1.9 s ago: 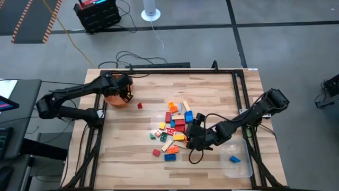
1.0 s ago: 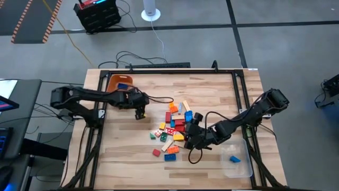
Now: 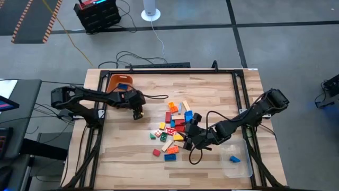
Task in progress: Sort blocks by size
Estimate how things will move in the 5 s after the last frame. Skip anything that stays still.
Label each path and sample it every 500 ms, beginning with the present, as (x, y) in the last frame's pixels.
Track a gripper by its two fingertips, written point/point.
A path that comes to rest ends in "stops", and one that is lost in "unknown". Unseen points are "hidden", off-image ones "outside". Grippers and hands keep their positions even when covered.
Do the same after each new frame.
small red wedge block: hidden hidden (154, 116) (160, 128) hidden hidden hidden (178, 139) (199, 143) (208, 147) (218, 150)
robot's left gripper: (140, 102)/(142, 108) (144, 104)/(145, 107) (156, 115)/(156, 118) (161, 126)/(160, 130) (163, 128)/(162, 132) (165, 130)/(163, 134) (165, 125)/(163, 133) (162, 124)/(160, 133) (162, 122)/(160, 131) (162, 119)/(161, 128) (163, 118)/(162, 128)
robot's right gripper: (178, 132)/(181, 123) (178, 132)/(181, 123) (171, 133)/(171, 125) (162, 132)/(160, 126) (160, 132)/(158, 126) (159, 132)/(158, 127) (161, 131)/(160, 127) (178, 137)/(177, 133) (203, 148)/(203, 142) (224, 152)/(226, 147) (225, 153)/(229, 147)

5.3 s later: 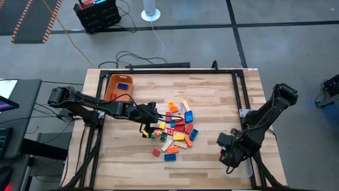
plain wooden plank block: (178, 117) (178, 117) (178, 117) hidden hidden hidden (179, 117) (176, 120) (174, 122) (170, 122) (165, 119)
robot's left gripper: (163, 118)/(162, 128) (162, 118)/(161, 128) (161, 120)/(159, 130) (159, 126)/(158, 135) (157, 129)/(157, 139) (157, 128)/(157, 138) (158, 123)/(159, 133) (161, 120)/(161, 130) (168, 119)/(167, 130) (169, 117)/(169, 128) (170, 112)/(170, 122)
robot's right gripper: (221, 151)/(224, 144) (195, 135)/(198, 129) (185, 126)/(188, 119) (174, 122)/(174, 115) (172, 122)/(172, 115) (175, 119)/(175, 115) (178, 118)/(178, 113) (197, 135)/(198, 130) (176, 129)/(177, 123) (161, 124)/(161, 118) (158, 122)/(158, 116)

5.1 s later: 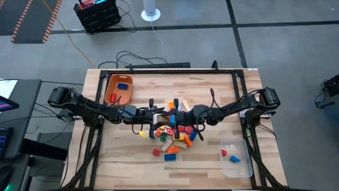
plain wooden plank block: (164, 119) (161, 113) hidden hidden hidden hidden (122, 97) stops
green triangular block: (153, 136) (153, 136) (153, 136) (153, 136) hidden hidden hidden hidden (170, 127) (174, 125) (181, 127)
robot's left gripper: (170, 113)/(170, 121) (166, 112)/(166, 115) (126, 88)/(128, 90) (119, 87)/(125, 91) (147, 115)/(147, 122) (152, 131)/(151, 139) (154, 133)/(153, 139) (154, 132)/(154, 134) (169, 128)/(169, 131) (177, 124)/(177, 127) (181, 123)/(181, 126)
robot's right gripper: (158, 123)/(158, 116) (167, 121)/(167, 111) (178, 127)/(180, 118) (180, 125)/(182, 116) (179, 123)/(182, 115) (178, 124)/(180, 116) (178, 126)/(181, 117) (178, 126)/(181, 118) (183, 128)/(186, 119) (185, 133)/(188, 123) (195, 122)/(199, 114)

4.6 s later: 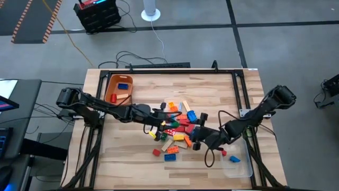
green triangular block: (175, 125) (183, 127) (202, 142) (214, 143) (226, 144) (229, 148) (232, 151) stops
robot's left gripper: (178, 123)/(177, 126) (185, 127)/(184, 130) (205, 143)/(204, 146) (221, 151)/(221, 154) (228, 143)/(227, 147) (223, 137)/(221, 146) (197, 128)/(195, 135) (166, 118)/(166, 125) (155, 118)/(156, 125) stops
robot's right gripper: (184, 132)/(186, 122) (201, 118)/(205, 112) (216, 104)/(222, 100) (218, 94)/(223, 90) (216, 94)/(221, 89) (215, 95)/(220, 90) (212, 99)/(218, 93) (192, 118)/(195, 110) (190, 117)/(194, 110) (196, 111)/(201, 105) (198, 113)/(203, 107)

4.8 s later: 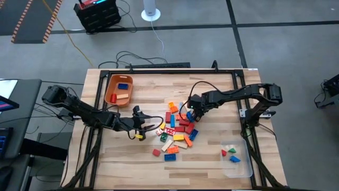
blue toy brick: (192, 116) hidden hidden (177, 117) (169, 118) (166, 122) (166, 119) hidden hidden hidden (121, 99)
robot's left gripper: (153, 118)/(155, 125) (154, 118)/(155, 125) (155, 117)/(157, 124) (158, 114)/(159, 121) (164, 114)/(165, 124) (170, 115)/(171, 124) (171, 117)/(171, 119) (143, 96)/(145, 98) (123, 89)/(126, 91) (146, 106)/(147, 112) (157, 127)/(157, 133)
robot's right gripper: (197, 112)/(202, 106) (198, 114)/(202, 109) (194, 116)/(195, 112) (174, 121)/(175, 116) (168, 121)/(169, 116) (165, 124)/(166, 120) (165, 124)/(166, 116) (175, 127)/(177, 118) (174, 129)/(176, 121) (175, 128)/(177, 119) (176, 127)/(178, 118)

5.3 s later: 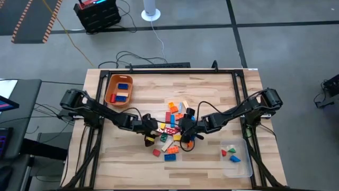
orange and white cube: (159, 132) (162, 129) (165, 126) (168, 124) (171, 128) (172, 130) (172, 132) (180, 133) (211, 147) (227, 153) (230, 154)
robot's left gripper: (158, 129)/(159, 136) (159, 126)/(161, 134) (159, 122)/(160, 126) (171, 122)/(170, 127) (172, 126)/(171, 130) (173, 129)/(172, 133) (174, 128)/(173, 133) (171, 118)/(169, 128) (165, 119)/(164, 129) (163, 122)/(161, 132) (163, 135)/(161, 144)
robot's right gripper: (176, 129)/(178, 120) (176, 129)/(178, 120) (181, 128)/(183, 119) (178, 135)/(178, 127) (175, 134)/(173, 127) (172, 133)/(170, 126) (169, 132)/(168, 128) (177, 133)/(177, 128) (211, 152)/(212, 148) (231, 157)/(235, 153) (209, 140)/(213, 134)

